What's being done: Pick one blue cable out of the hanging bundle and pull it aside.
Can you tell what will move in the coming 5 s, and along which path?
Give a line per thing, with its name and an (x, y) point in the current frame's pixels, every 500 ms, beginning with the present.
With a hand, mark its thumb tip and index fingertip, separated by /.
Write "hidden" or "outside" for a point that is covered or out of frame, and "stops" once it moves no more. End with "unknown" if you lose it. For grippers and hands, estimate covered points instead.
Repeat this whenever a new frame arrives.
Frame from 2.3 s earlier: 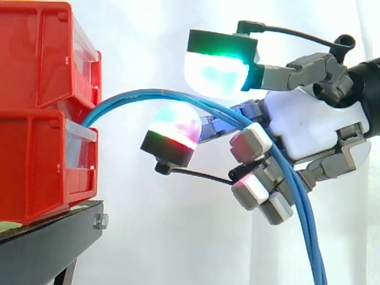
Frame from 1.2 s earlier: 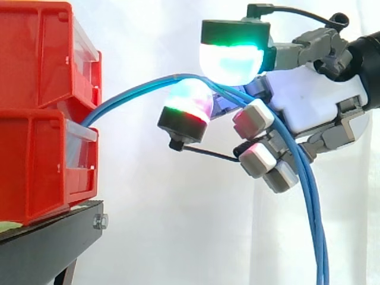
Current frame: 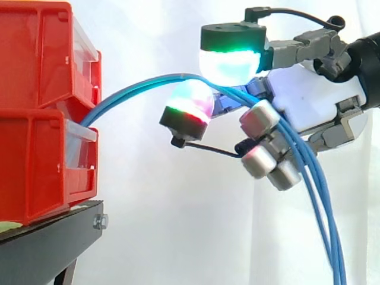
blue cable: (253, 101) (242, 105) (241, 105) (238, 111) (237, 115) (240, 115) (239, 112) (239, 107) (244, 103) (249, 105) (246, 100)
bundle of blue cables: (249, 104) (240, 108) (239, 109) (236, 114) (236, 118) (238, 118) (237, 115) (236, 111) (241, 106) (246, 108) (243, 103)
five-fingered robot hand: (226, 81)/(197, 85) (246, 104)/(204, 94) (242, 75)/(207, 97) (246, 100)/(208, 103) (241, 95)/(209, 109) (235, 94)/(208, 108) (234, 98)/(208, 104) (236, 96)/(210, 102) (258, 93)/(211, 96) (242, 90)/(211, 95) (242, 78)/(211, 92)

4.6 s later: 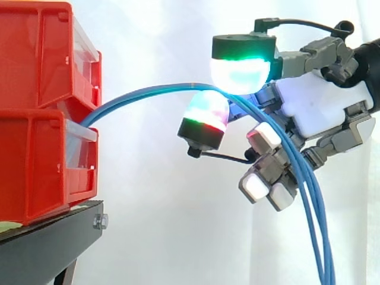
blue cable: (251, 106) (245, 98) (254, 100) (258, 101) (255, 101) (253, 101) (251, 98) (250, 92) stops
bundle of blue cables: (248, 109) (242, 102) (251, 104) (255, 105) (252, 105) (250, 105) (248, 101) (247, 96) (246, 94) stops
five-fingered robot hand: (236, 90)/(211, 96) (243, 75)/(211, 91) (236, 80)/(211, 91) (231, 81)/(210, 92) (227, 76)/(211, 94) (223, 70)/(211, 95) (235, 81)/(214, 93) (259, 102)/(218, 88) (262, 103)/(218, 86) (251, 90)/(215, 85) (240, 79)/(213, 84)

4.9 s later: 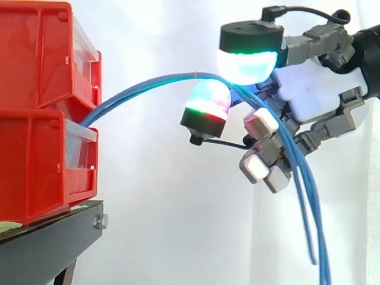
blue cable: (247, 93) (246, 89) (244, 86) (243, 84) (244, 82) (248, 82) (246, 78) (247, 77) (245, 74) stops
bundle of blue cables: (244, 96) (243, 92) (241, 89) (240, 87) (241, 85) (245, 85) (243, 82) (244, 80) (242, 77) stops
five-fingered robot hand: (242, 80)/(213, 85) (233, 74)/(213, 83) (232, 72)/(214, 81) (234, 72)/(217, 81) (236, 70)/(219, 80) (237, 70)/(220, 79) (238, 68)/(219, 77) (241, 66)/(219, 74) (257, 75)/(217, 70) (257, 67)/(214, 68) (240, 55)/(214, 69)

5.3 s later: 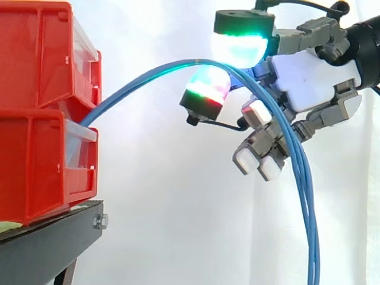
blue cable: (244, 75) (241, 80) (240, 74) (245, 78) (250, 82) (253, 82) (253, 82) (253, 82) (252, 83) (255, 77) (258, 84)
bundle of blue cables: (241, 78) (239, 84) (237, 77) (243, 81) (248, 85) (250, 85) (250, 86) (250, 87) (249, 88) (252, 81) (255, 88)
five-fingered robot hand: (236, 64)/(214, 71) (246, 71)/(218, 76) (274, 94)/(219, 71) (257, 83)/(219, 75) (240, 71)/(218, 80) (252, 72)/(224, 80) (255, 71)/(226, 81) (253, 66)/(224, 83) (251, 62)/(222, 85) (242, 56)/(221, 77) (249, 76)/(223, 84)

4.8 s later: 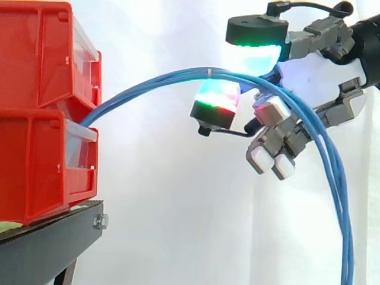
blue cable: (259, 81) (255, 89) (253, 90) (256, 91) (255, 92) (260, 97) (260, 98) (260, 97) (264, 99) (260, 105) (251, 110)
bundle of blue cables: (256, 85) (252, 93) (250, 95) (251, 96) (251, 96) (255, 100) (255, 102) (255, 102) (260, 102) (254, 111) (245, 122)
five-fingered robot hand: (247, 72)/(222, 82) (253, 81)/(224, 87) (265, 86)/(225, 88) (270, 87)/(223, 86) (257, 84)/(223, 87) (257, 89)/(220, 92) (267, 87)/(223, 95) (261, 86)/(225, 96) (257, 89)/(226, 97) (260, 98)/(228, 101) (264, 106)/(230, 107)

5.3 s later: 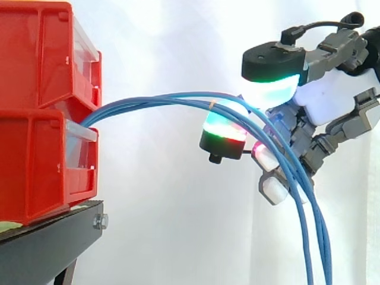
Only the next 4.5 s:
blue cable: (253, 110) (257, 107) (265, 103) (266, 109) (263, 112) (257, 112) (253, 110) (251, 109) (248, 103) (249, 103)
bundle of blue cables: (246, 123) (250, 121) (256, 119) (255, 126) (247, 141) (236, 151) (231, 151) (227, 152) (221, 156) (223, 159)
five-fingered robot hand: (265, 105)/(230, 106) (262, 92)/(230, 103) (257, 85)/(234, 100) (265, 98)/(238, 107) (263, 103)/(242, 111) (262, 106)/(243, 112) (261, 105)/(242, 111) (270, 101)/(240, 110) (286, 120)/(238, 104) (260, 87)/(240, 105)

